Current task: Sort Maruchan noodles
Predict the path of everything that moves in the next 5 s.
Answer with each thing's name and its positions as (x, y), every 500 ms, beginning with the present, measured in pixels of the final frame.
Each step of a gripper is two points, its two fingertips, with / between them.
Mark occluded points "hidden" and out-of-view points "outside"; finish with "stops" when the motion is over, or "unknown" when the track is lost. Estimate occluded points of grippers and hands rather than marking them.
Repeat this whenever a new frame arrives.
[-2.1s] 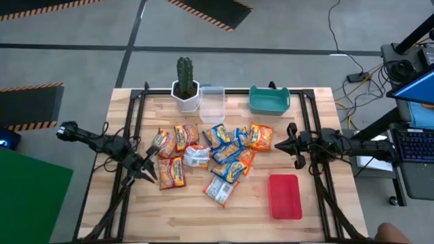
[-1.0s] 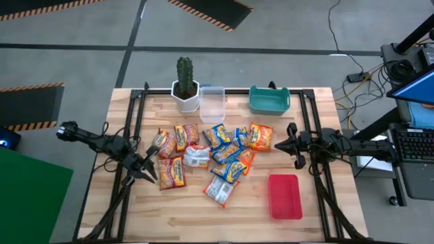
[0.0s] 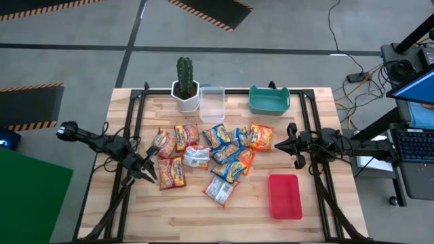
robot's left gripper: (157, 181)/(155, 183) (157, 181)/(155, 183) (157, 181)/(155, 183) (155, 180)/(153, 182) (127, 165)/(126, 168) (113, 157)/(112, 160) (170, 143)/(170, 145) (193, 148)/(194, 150) (198, 152)/(198, 155) stops
robot's right gripper: (273, 148)/(273, 148) (273, 148)/(273, 148) (273, 148)/(273, 148) (273, 148)/(273, 148) (274, 144)/(274, 144) (275, 137)/(275, 137) (264, 136)/(264, 136) (254, 138)/(254, 138) (243, 139)/(243, 139) (235, 140)/(235, 140) (234, 141)/(234, 141)

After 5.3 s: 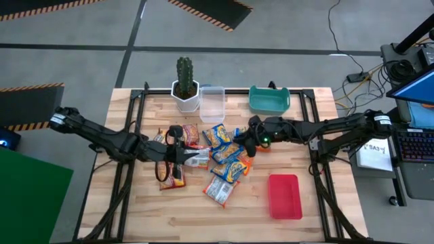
orange noodle packet: (260, 137) (260, 137) (260, 137) (260, 137) (260, 136) (259, 136) (258, 136) (257, 136) (253, 135) (249, 134) (245, 133)
robot's right gripper: (233, 140)/(234, 137) (231, 133)/(234, 128) (249, 145)/(255, 142) (269, 140)/(275, 137) (264, 140)/(270, 138) (260, 140)/(264, 139) (262, 139)/(262, 139) (259, 136)/(259, 136) (255, 131)/(255, 131) (252, 128)/(252, 128) (245, 132)/(245, 132)

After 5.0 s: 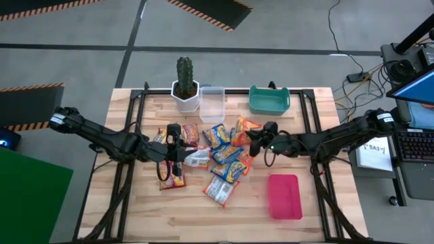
orange noodle packet: (245, 133) (242, 146) (257, 168) (280, 183) (289, 191) (287, 189) (285, 187) (283, 186) (283, 184) (288, 182) (287, 181)
robot's right gripper: (245, 132)/(245, 132) (240, 146)/(240, 146) (259, 167)/(259, 167) (287, 183)/(287, 183) (294, 192)/(294, 192) (288, 185)/(288, 185) (289, 184)/(289, 184) (292, 181)/(292, 181) (291, 180)/(290, 180) (296, 181)/(296, 181) (293, 178)/(293, 178)

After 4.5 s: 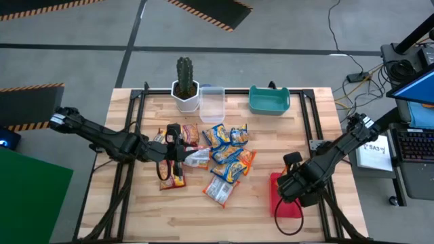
robot's right gripper: (296, 181)/(296, 181) (293, 178)/(293, 178) (294, 176)/(294, 176) (294, 178)/(293, 175) (292, 181)/(291, 176) (281, 175)/(281, 175) (275, 174)/(275, 174) (271, 181)/(271, 181) (270, 180)/(270, 180) (252, 167)/(252, 167) (244, 159)/(244, 159)

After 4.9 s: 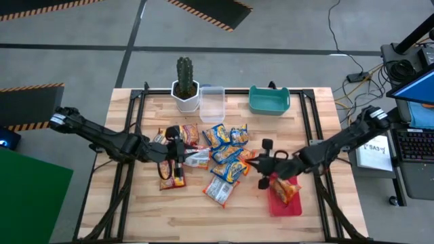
robot's left gripper: (197, 149)/(197, 151) (198, 149)/(199, 151) (200, 148)/(201, 150) (202, 144)/(203, 147) (202, 122)/(203, 124) (204, 128)/(204, 131) (203, 129)/(204, 131) (210, 133)/(211, 135) (226, 136)/(227, 137) (231, 137)/(231, 139) (235, 139)/(236, 141)
robot's right gripper: (245, 161)/(245, 161) (246, 134)/(246, 134) (249, 125)/(249, 124) (248, 131)/(250, 130) (244, 121)/(251, 118) (239, 127)/(245, 125) (238, 135)/(240, 135) (240, 135)/(241, 134) (252, 134)/(256, 133) (249, 139)/(257, 136) (245, 137)/(254, 135)

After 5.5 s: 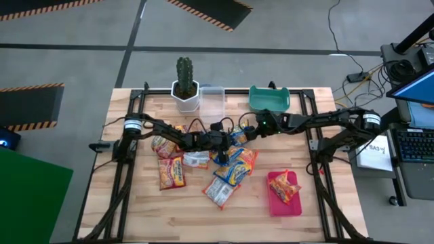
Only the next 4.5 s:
blue noodle packet: (239, 135) (238, 134) (238, 132) (239, 128) (239, 125) (249, 116) (260, 106) (272, 100) (282, 95) (279, 100)
robot's left gripper: (233, 141)/(233, 143) (232, 141)/(233, 143) (232, 142)/(233, 143) (232, 141)/(232, 143) (226, 132)/(226, 134) (210, 120)/(211, 123) (197, 120)/(198, 122) stops
robot's right gripper: (244, 133)/(253, 131) (237, 132)/(244, 129) (239, 131)/(240, 130) (239, 130)/(239, 130) (242, 122)/(242, 122) (242, 111)/(242, 111) (258, 99)/(258, 99) (278, 92)/(278, 92) (285, 89)/(285, 89) (282, 94)/(282, 94)

